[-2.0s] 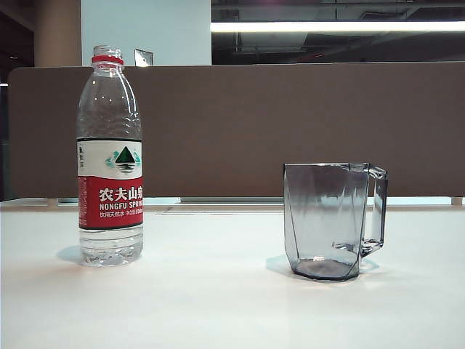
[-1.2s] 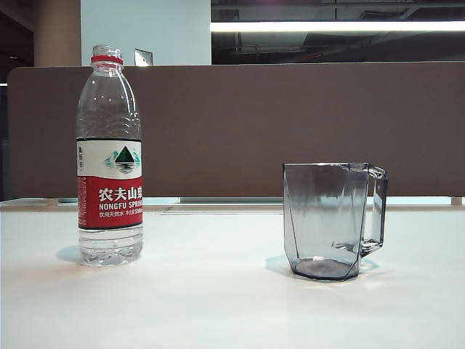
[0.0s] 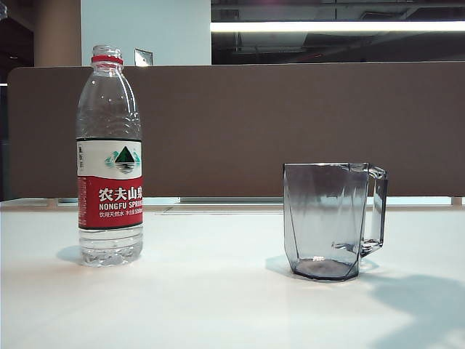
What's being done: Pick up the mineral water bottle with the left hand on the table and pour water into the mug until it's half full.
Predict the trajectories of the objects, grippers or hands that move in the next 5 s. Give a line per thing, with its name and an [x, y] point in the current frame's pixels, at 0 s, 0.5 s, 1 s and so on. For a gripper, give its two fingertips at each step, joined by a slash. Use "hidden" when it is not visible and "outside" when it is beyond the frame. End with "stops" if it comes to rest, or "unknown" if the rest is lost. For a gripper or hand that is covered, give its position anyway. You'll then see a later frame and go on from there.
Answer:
clear water bottle with red label: [110, 159] [110, 159] [110, 159] [110, 159] [109, 159] [108, 159] [109, 159] [110, 159] [111, 159] [108, 159] [113, 145]
robot's left gripper: [2, 16]/[5, 14] [20, 58]/[24, 56] [15, 70]/[71, 40] [51, 106]/[105, 86] [70, 134]/[124, 118] [78, 147]/[131, 132] [90, 152]/[143, 137] [98, 172]/[150, 159] [102, 172]/[153, 159] [111, 170]/[143, 162] [115, 157]/[146, 148]

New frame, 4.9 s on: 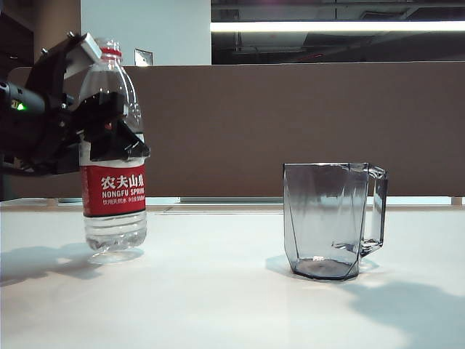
clear water bottle with red label: [112, 148] [121, 136] [162, 131] [212, 124] [241, 121] [247, 139] [250, 147] [253, 152] [255, 153] [257, 149] [259, 141]
robot's left gripper: [114, 159]/[146, 151] [124, 148]/[155, 140] [169, 117]/[198, 115] [213, 137]/[240, 142] [240, 126]/[263, 140] [246, 145]/[264, 165] [249, 151]/[263, 177] [253, 153]/[265, 180] [255, 154]/[263, 184] [259, 141]/[264, 174] [262, 133]/[264, 168]

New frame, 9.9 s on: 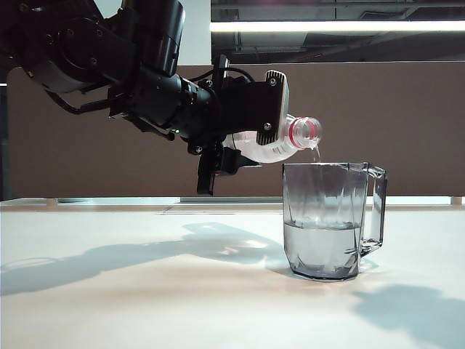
clear water bottle with red label: [252, 140] [252, 141] [254, 133] [241, 109] [208, 71] [156, 96] [114, 136] [100, 140] [101, 134] [102, 151] [102, 159]
robot's left gripper: [261, 126]/[258, 163] [262, 126]/[258, 163] [262, 127]/[262, 163] [247, 96]/[267, 118] [208, 88]/[236, 88] [144, 104]/[174, 99] [117, 144]/[148, 138] [103, 158]/[135, 153] [106, 139]/[138, 132] [98, 165]/[153, 157] [94, 168]/[146, 158]

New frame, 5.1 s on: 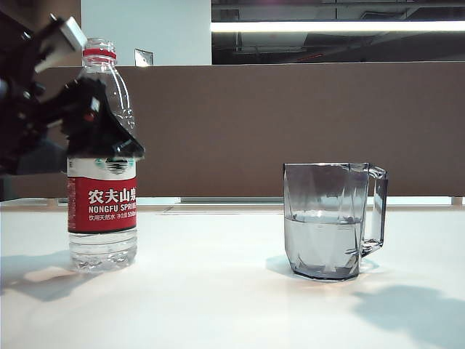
robot's left gripper: [88, 163]/[140, 151] [45, 153]/[100, 137] [39, 135]/[46, 132] [49, 111]/[52, 110] outside outside outside outside outside stops

